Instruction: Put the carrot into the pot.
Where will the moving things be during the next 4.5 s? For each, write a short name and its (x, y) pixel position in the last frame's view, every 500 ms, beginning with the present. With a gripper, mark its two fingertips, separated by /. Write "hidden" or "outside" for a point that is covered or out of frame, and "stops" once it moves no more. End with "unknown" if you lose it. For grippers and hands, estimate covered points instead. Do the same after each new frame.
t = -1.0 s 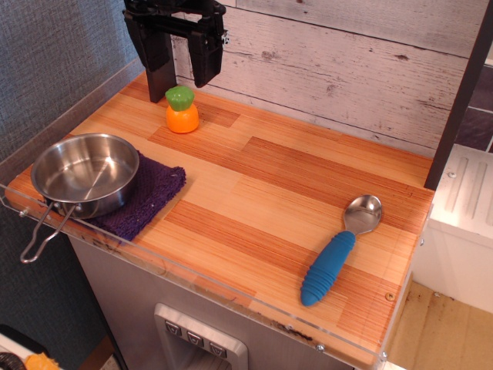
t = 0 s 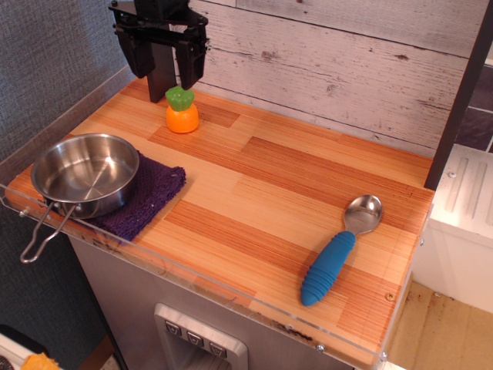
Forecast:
orange toy carrot with green top: (182, 111) (182, 111) (182, 111) (182, 103) (174, 52) (128, 109) (75, 156) (91, 164) (106, 172) (106, 172)
black robot gripper: (142, 75)/(188, 86) (146, 85)/(190, 96) (159, 103)/(201, 114) (162, 101)/(191, 109) (150, 51)/(183, 58) (100, 105)/(137, 115) (47, 154)/(85, 164) (46, 146)/(92, 157) (45, 139)/(100, 150) (93, 80)/(152, 90)

